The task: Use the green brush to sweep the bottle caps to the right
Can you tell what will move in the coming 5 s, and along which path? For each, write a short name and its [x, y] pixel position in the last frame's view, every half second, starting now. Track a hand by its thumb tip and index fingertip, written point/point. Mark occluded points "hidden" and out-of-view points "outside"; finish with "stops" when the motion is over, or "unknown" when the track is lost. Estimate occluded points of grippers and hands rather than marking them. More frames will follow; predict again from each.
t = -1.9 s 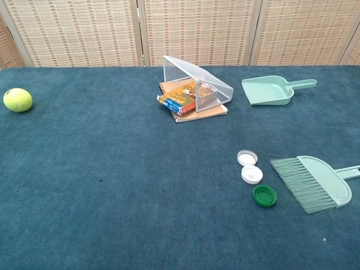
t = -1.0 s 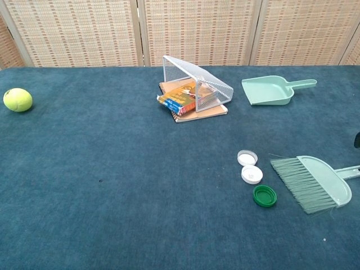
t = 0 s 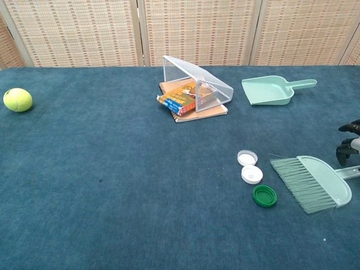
green hand brush: [316, 182] [316, 182] [315, 179] [318, 174] [331, 155] [286, 157] [251, 183] [263, 176] [285, 162] [319, 148] [349, 135]
white bottle cap: [252, 174] [252, 174] [252, 174] [252, 174] [252, 174] [252, 174] hidden hidden hidden [289, 163] [308, 157]
green bottle cap: [264, 196] [264, 196] [264, 196] [264, 196] [264, 196] [264, 196] hidden hidden [282, 187] stops
robot hand: [359, 180]/[339, 129] [358, 182]/[338, 135] [355, 180]/[347, 122] [359, 172]/[352, 114] [359, 148]/[359, 79] [330, 127]/[291, 61] [282, 145]/[241, 91] [291, 142]/[247, 96] [309, 134]/[267, 92] [340, 120]/[297, 80] [359, 103]/[331, 57]

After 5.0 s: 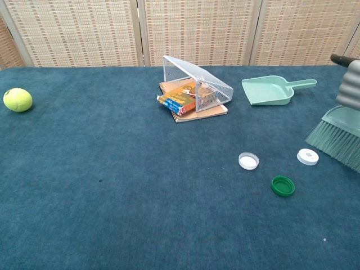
green hand brush: [349, 135] [307, 125] [268, 128] [250, 143] [281, 137] [327, 129] [335, 115] [303, 124] [289, 146] [294, 155] [312, 143]
translucent bottle cap: [249, 161] [249, 161] [249, 161] hidden hidden [305, 135] [310, 133] hidden hidden [311, 133] hidden
robot hand: [359, 103]/[331, 57] [335, 94]/[310, 34] [303, 93]/[274, 31] [278, 107]/[241, 57] [305, 104]/[262, 58] [350, 96]/[309, 52] [359, 83]/[340, 26] [338, 89]/[311, 22] [319, 109]/[279, 49] [318, 118]/[270, 66] [333, 110]/[285, 62]

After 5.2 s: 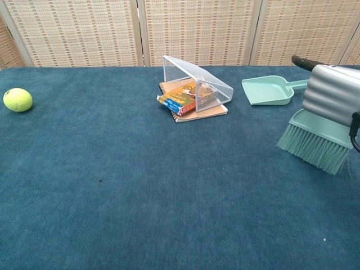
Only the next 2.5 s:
green hand brush: [319, 137] [344, 130] [336, 119] [330, 138] [321, 184] [318, 190]
robot hand: [339, 105]/[292, 59] [359, 101]/[316, 55] [359, 89]/[344, 29] [359, 116]/[359, 48] [359, 168]/[359, 106] outside

